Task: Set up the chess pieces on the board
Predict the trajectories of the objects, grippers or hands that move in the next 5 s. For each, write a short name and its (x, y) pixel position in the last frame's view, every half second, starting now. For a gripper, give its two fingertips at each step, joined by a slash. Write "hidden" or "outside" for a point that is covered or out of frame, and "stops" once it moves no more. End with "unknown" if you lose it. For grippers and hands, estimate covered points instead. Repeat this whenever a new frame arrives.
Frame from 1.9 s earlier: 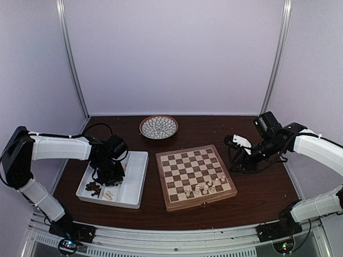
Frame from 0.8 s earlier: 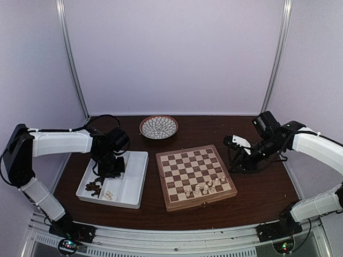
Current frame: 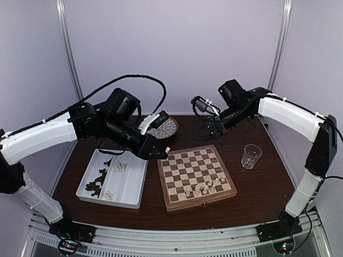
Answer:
white pawn: (168, 150) (177, 152) (180, 153) (180, 152) (186, 159) (192, 170) (190, 178) hidden hidden hidden hidden
robot's left gripper: (164, 156)/(166, 157) (175, 159)/(177, 161) (176, 158)/(178, 159) (177, 155)/(179, 157) (169, 153)/(176, 159) (111, 141)/(122, 146) (103, 143)/(114, 147) stops
robot's right gripper: (194, 140)/(193, 138) (185, 144)/(182, 145) (182, 148)/(180, 149) (182, 150)/(181, 150) (183, 153)/(183, 152) (195, 170)/(195, 168) (193, 177)/(193, 175) (200, 183)/(200, 181) (202, 183)/(202, 181) stops

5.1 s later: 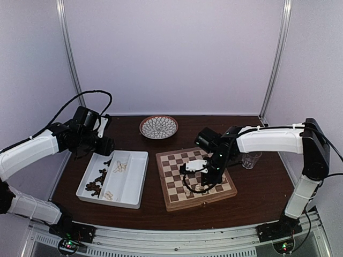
white pawn: (116, 170) (116, 170) (116, 170) hidden (116, 170) (116, 170) hidden hidden (117, 141) (149, 121) (159, 110)
robot's left gripper: (104, 144)/(115, 148) (104, 148)/(113, 151) (104, 177)/(111, 179) (112, 169)/(119, 172) (117, 164)/(121, 165) (115, 168)/(118, 170) (115, 168)/(118, 171) (117, 168)/(119, 169) (117, 141)/(120, 142) (148, 118)/(151, 116) (157, 108)/(158, 105)
robot's right gripper: (203, 185)/(203, 182) (206, 167)/(206, 163) (228, 161)/(230, 156) (226, 162)/(227, 156) (226, 162)/(228, 157) (226, 162)/(228, 157) (226, 162)/(228, 157) (226, 162)/(228, 157) (223, 151)/(225, 146) (189, 124)/(192, 117) (166, 116)/(172, 109)

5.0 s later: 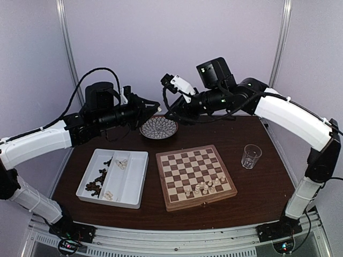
white pawn: (159, 109) hidden hidden (167, 118) (181, 146) (186, 167) (188, 179) hidden (193, 187) stops
robot's left gripper: (157, 108)/(159, 105) (160, 104)/(160, 101) (161, 106)/(162, 103) (160, 114)/(163, 105) (113, 114)/(122, 108) (111, 123)/(121, 122) (107, 121)/(116, 121) stops
robot's right gripper: (166, 116)/(171, 109) (160, 115)/(165, 108) (159, 112)/(162, 108) (163, 113)/(165, 111) (185, 150)/(185, 147) (192, 169)/(192, 167) (196, 180)/(195, 178) (198, 181)/(197, 179) (198, 183)/(197, 182) stops

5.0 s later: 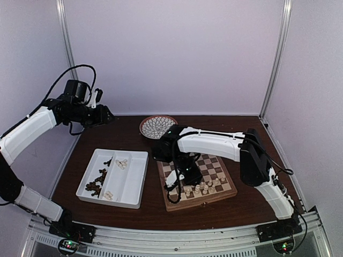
robot's left gripper: (106, 121)/(115, 119) (107, 122)/(115, 119) (107, 122)/(115, 119) (107, 122)/(115, 119) (107, 122)/(116, 119) (107, 122)/(116, 119) (106, 125)/(114, 123) (109, 143)/(116, 143) (103, 184)/(112, 185) (107, 192)/(116, 189) (104, 197)/(114, 192)
robot's right gripper: (199, 184)/(197, 180) (195, 183)/(194, 179) (194, 184)/(192, 180) (195, 184)/(194, 182) (196, 184)/(196, 183) (197, 185)/(195, 182) (200, 172)/(198, 168) (227, 149)/(226, 144) (228, 164)/(229, 157) (226, 166)/(227, 158) (228, 169)/(228, 161)

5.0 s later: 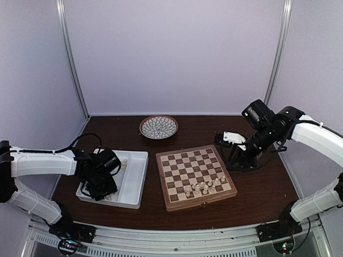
tall white chess piece: (108, 197) hidden hidden hidden (117, 163) (117, 163) (117, 163) (118, 163) (119, 163) (119, 162) (120, 160)
small white chess piece: (109, 194) hidden hidden (121, 166) stops
robot's left gripper: (104, 197)/(114, 192) (108, 195)/(115, 191) (112, 179)/(116, 177) (108, 158)/(113, 157) (112, 156)/(118, 155) (111, 154)/(117, 153) (114, 157)/(116, 157) (116, 153)/(121, 152) (120, 160)/(126, 158) (118, 161)/(124, 158) (121, 158)/(124, 158)

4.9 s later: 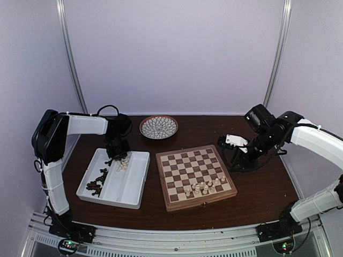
tall white chess piece: (120, 162) (123, 142) (150, 146) (175, 148) (187, 147) (188, 151) (189, 155) (188, 153) (188, 152) (179, 184) (174, 189)
robot's left gripper: (121, 159)/(124, 158) (123, 138)/(125, 138) (163, 141)/(165, 141) (178, 146)/(178, 146) (191, 145)/(190, 144) (192, 150)/(190, 150) (193, 153)/(192, 152) (196, 154)/(195, 152) (197, 147)/(194, 144) (162, 136)/(168, 133) (149, 167)/(157, 170)
robot's right gripper: (230, 170)/(232, 162) (229, 165)/(230, 157) (218, 143)/(219, 136) (209, 145)/(206, 133) (200, 145)/(196, 131) (202, 157)/(194, 143) (198, 157)/(191, 144) (196, 152)/(193, 146) (193, 149)/(193, 148) (193, 160)/(193, 159) (199, 172)/(198, 168)

